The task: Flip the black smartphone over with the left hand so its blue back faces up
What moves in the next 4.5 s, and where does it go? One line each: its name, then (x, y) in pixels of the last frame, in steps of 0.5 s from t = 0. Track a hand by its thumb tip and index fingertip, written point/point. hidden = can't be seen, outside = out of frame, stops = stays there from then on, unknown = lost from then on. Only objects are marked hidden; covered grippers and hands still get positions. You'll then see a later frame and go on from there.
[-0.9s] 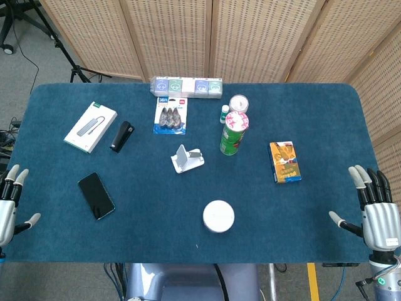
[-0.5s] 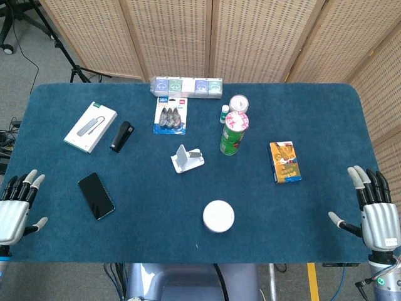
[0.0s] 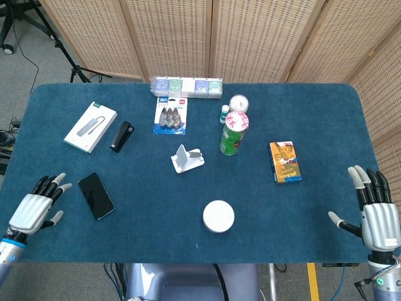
black smartphone with blue back: (96, 196) (96, 196) (96, 196) (96, 196) (96, 196) (98, 195) (101, 191) (108, 184) (123, 180) (123, 180)
left robot hand: (62, 212)/(71, 185) (76, 209)/(86, 187) (81, 208)/(90, 187) (84, 205)/(92, 185) (86, 202)/(95, 181) (88, 200)/(98, 181) (90, 196)/(101, 179) (99, 181)/(108, 166) (110, 165)/(121, 143) (107, 168)/(110, 134)
right robot hand: (330, 213)/(350, 168) (330, 212)/(351, 167) (330, 212)/(350, 168) (330, 212)/(351, 168) (331, 212)/(353, 167) (331, 212)/(352, 167) (331, 212)/(353, 167) (333, 211)/(355, 166) (335, 210)/(358, 164) (336, 210)/(359, 164)

